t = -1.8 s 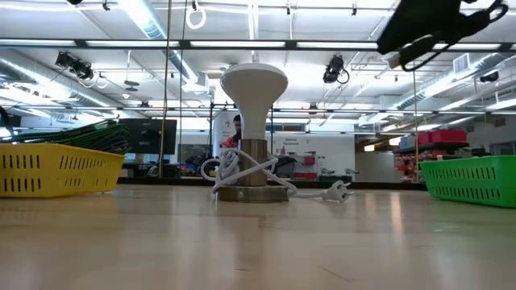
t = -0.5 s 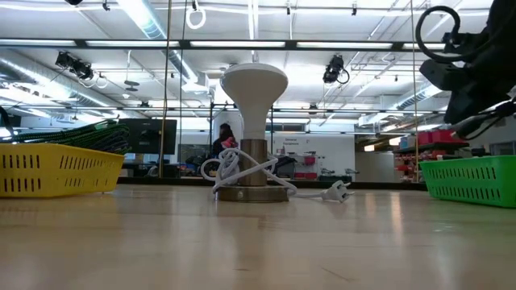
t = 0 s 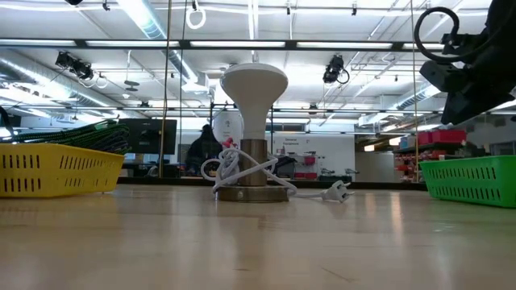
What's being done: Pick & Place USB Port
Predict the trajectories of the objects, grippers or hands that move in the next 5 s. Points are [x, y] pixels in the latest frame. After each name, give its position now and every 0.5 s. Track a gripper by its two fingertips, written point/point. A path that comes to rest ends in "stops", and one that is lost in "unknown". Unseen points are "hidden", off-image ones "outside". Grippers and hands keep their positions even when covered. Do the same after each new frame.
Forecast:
robot's left gripper: outside outside [234, 39]/[245, 33] outside outside [142, 13]/[134, 1] [123, 30]/[113, 18] [108, 38]/[88, 24] [96, 51]/[69, 35] [105, 42]/[82, 22] [105, 42]/[82, 22]
robot's right gripper: [445, 123]/[454, 123] [397, 87]/[404, 90] outside outside [367, 3]/[364, 8] [409, 33]/[406, 37] [423, 36]/[419, 41] [438, 42]/[431, 48] [438, 44]/[431, 50] [438, 46]/[431, 52] [427, 52]/[421, 58]

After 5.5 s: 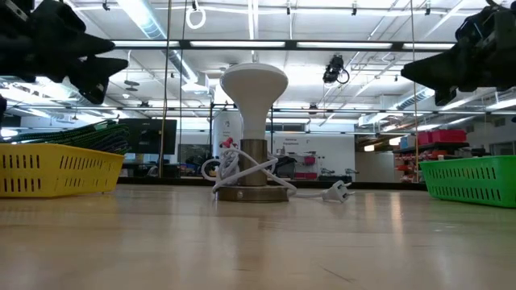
robot's left gripper: [125, 65]/[111, 50] [133, 67]/[122, 53] [133, 67]/[122, 53] [133, 71]/[123, 57] [127, 65]/[112, 54] [128, 69]/[115, 52] stops

